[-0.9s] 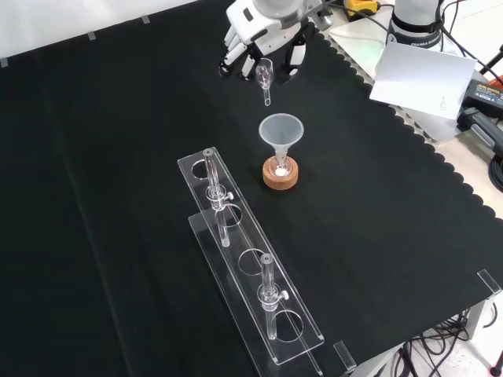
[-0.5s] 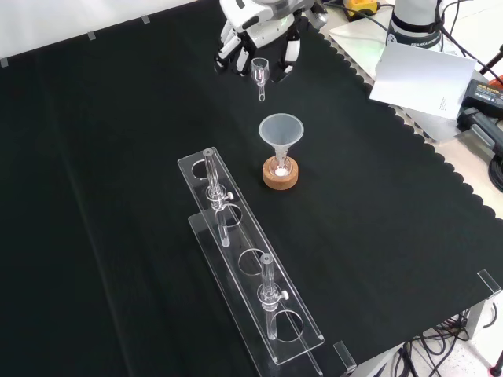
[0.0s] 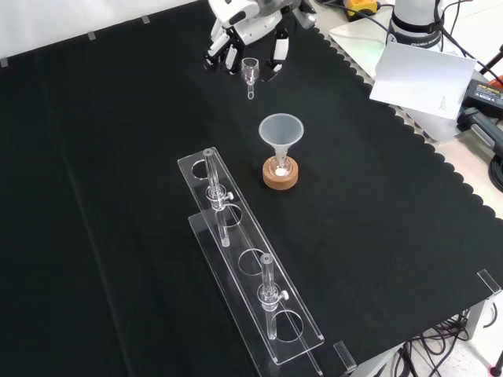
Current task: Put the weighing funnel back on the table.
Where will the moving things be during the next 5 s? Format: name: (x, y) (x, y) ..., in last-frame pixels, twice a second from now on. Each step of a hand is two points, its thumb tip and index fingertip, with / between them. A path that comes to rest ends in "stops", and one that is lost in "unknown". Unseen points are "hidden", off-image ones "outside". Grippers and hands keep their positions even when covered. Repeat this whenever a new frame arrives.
glass weighing funnel: (250, 75) (237, 82) (216, 97) (201, 126) (194, 144) (191, 151) (189, 157) (189, 160) (189, 163) stops
white robot hand: (265, 77)/(233, 72) (251, 86)/(219, 80) (234, 100)/(199, 96) (217, 128)/(183, 127) (210, 143)/(177, 145) (206, 150)/(174, 153) (204, 155)/(172, 159) (203, 158)/(172, 163) (203, 160)/(171, 166) stops

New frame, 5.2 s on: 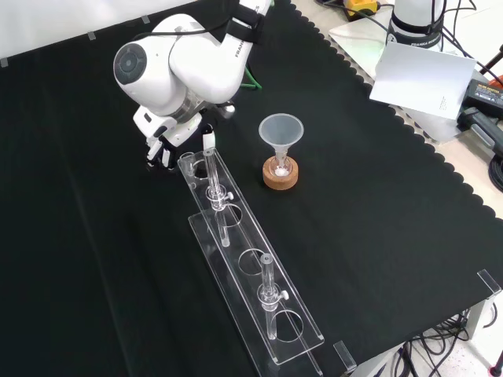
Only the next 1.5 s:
white robot hand: (206, 159)/(171, 168) (214, 155)/(164, 168) (218, 145)/(164, 151) (222, 130)/(167, 132)

